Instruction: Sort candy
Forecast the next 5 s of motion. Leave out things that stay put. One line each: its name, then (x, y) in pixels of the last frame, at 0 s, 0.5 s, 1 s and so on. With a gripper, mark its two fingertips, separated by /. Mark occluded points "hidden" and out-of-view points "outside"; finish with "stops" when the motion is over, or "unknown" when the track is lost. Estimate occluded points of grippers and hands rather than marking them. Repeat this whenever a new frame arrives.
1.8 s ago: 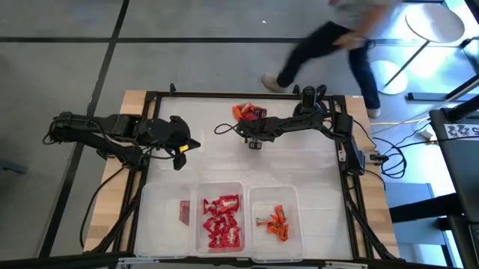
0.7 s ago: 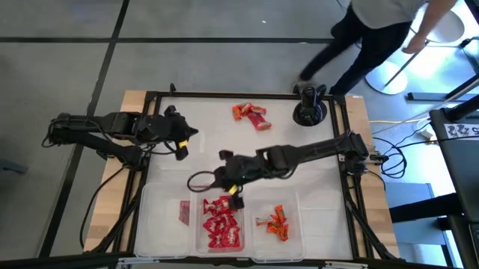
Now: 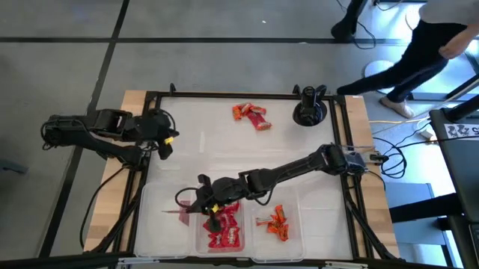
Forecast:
pink candy packet: (177, 212) (168, 223) (176, 224) stops
robot's left gripper: (179, 134)/(179, 134) (174, 133)/(175, 133) (175, 133)/(175, 133) (175, 133)/(175, 133) (177, 132)/(177, 133) (180, 131)/(180, 131) (184, 132)/(184, 132) (189, 135)/(189, 135) stops
robot's right gripper: (188, 212)/(188, 212) (177, 222)/(177, 222) (182, 223)/(182, 220) (179, 219)/(180, 208) (204, 166)/(208, 156) (249, 138)/(257, 128) (268, 131)/(275, 121) (263, 132)/(270, 120) (260, 137)/(268, 127) (264, 128)/(276, 125) (264, 123)/(275, 124)

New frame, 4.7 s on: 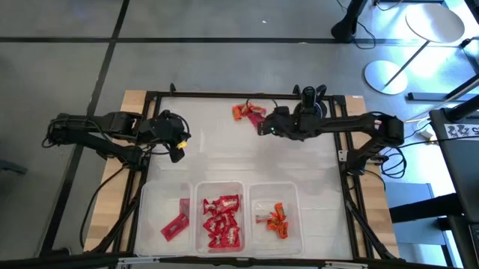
orange and silver candy: hidden hidden hidden hidden (242, 149) (253, 184) (264, 221) (263, 226) (262, 230) stops
robot's right gripper: (264, 125)/(276, 124) (262, 123)/(273, 124) (262, 125)/(273, 126) (263, 124)/(264, 124) (252, 135)/(252, 135) (246, 179)/(246, 179) (272, 218)/(272, 218) (271, 224)/(272, 221) (269, 214)/(271, 206) (248, 141)/(249, 137) (236, 114)/(239, 113)

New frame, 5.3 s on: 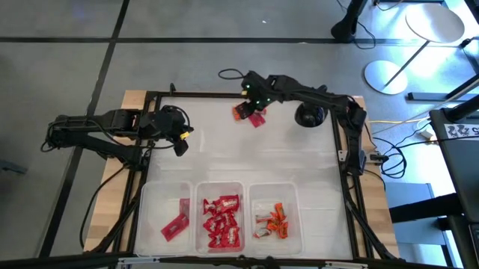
clear tub of red candies: (220, 218) (220, 218) (220, 218) (220, 218) (220, 208) (220, 206) stops
robot's left gripper: (193, 129)/(194, 130) (194, 129)/(194, 129) (208, 116)/(212, 122) (234, 101)/(241, 110) (237, 106)/(246, 113) (239, 100)/(249, 105) (238, 106)/(248, 111) (233, 108)/(243, 112) (233, 113)/(242, 117) (235, 119)/(236, 120) (228, 127)/(229, 130)
robot's right gripper: (243, 112)/(250, 108) (246, 113)/(254, 108) (254, 119)/(254, 118) (268, 149)/(268, 149) (269, 157)/(269, 156) stops

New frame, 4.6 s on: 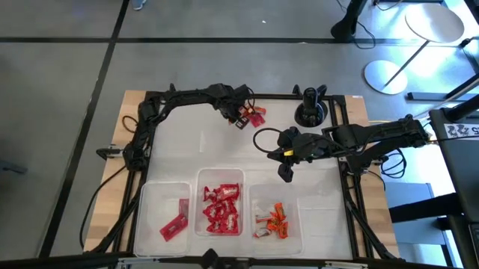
orange wrapped candy: (231, 118) hidden hidden hidden hidden hidden (262, 217) stops
robot's left gripper: (234, 119)/(235, 120) (224, 133)/(226, 136) (217, 158)/(218, 162) (250, 189)/(249, 194) (267, 217)/(265, 221) (271, 216)/(270, 220) (266, 204)/(265, 216) (256, 173)/(255, 186) (244, 113)/(249, 122) (236, 101)/(245, 107) (240, 103)/(250, 108)
robot's right gripper: (268, 156)/(268, 156) (271, 156)/(271, 156) (269, 156)/(269, 155) (272, 132)/(272, 132) (269, 134)/(269, 134) (268, 138)/(269, 138) (268, 138)/(269, 138) (274, 135)/(275, 135) (287, 161)/(287, 160) (294, 171)/(294, 170) (294, 169)/(294, 168)

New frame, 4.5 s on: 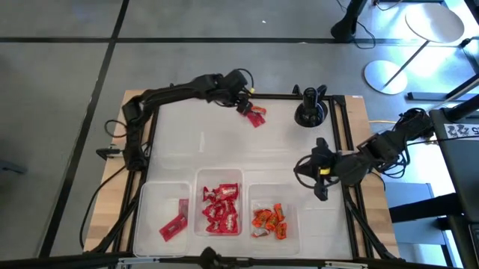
orange and silver candy: hidden hidden hidden (250, 107) (253, 115) (254, 143) (256, 187) hidden hidden (263, 226) (263, 227)
robot's left gripper: (236, 101)/(245, 107) (240, 103)/(250, 108) (241, 109)/(250, 114) (244, 111)/(248, 113) (248, 116)/(248, 117) (248, 138)/(248, 139) (251, 183)/(251, 185) (264, 214)/(264, 216) (268, 215)/(268, 217) (266, 215)/(266, 224) (269, 178)/(271, 189)

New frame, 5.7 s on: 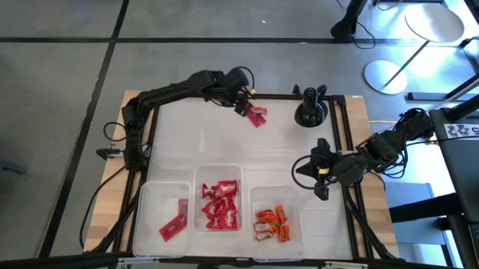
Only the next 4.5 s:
red-orange wrapped candy: hidden (242, 107) (242, 107) hidden hidden (249, 128) (249, 173) (249, 217) (272, 218) (275, 221)
robot's left gripper: (234, 100)/(244, 107) (239, 112)/(248, 117) (239, 105)/(248, 109) (235, 108)/(244, 113) (240, 110)/(241, 111) (242, 110)/(242, 110) (239, 132)/(239, 132) (244, 209)/(244, 209) (267, 221)/(267, 221) (268, 216)/(268, 220)
robot's right gripper: (297, 172)/(297, 171) (297, 171)/(297, 171) (298, 169)/(298, 169) (298, 170)/(298, 169) (298, 170)/(298, 170) (298, 171)/(298, 171) (297, 167)/(297, 167) (293, 164)/(293, 164) (291, 162)/(291, 162) (288, 167)/(289, 167)

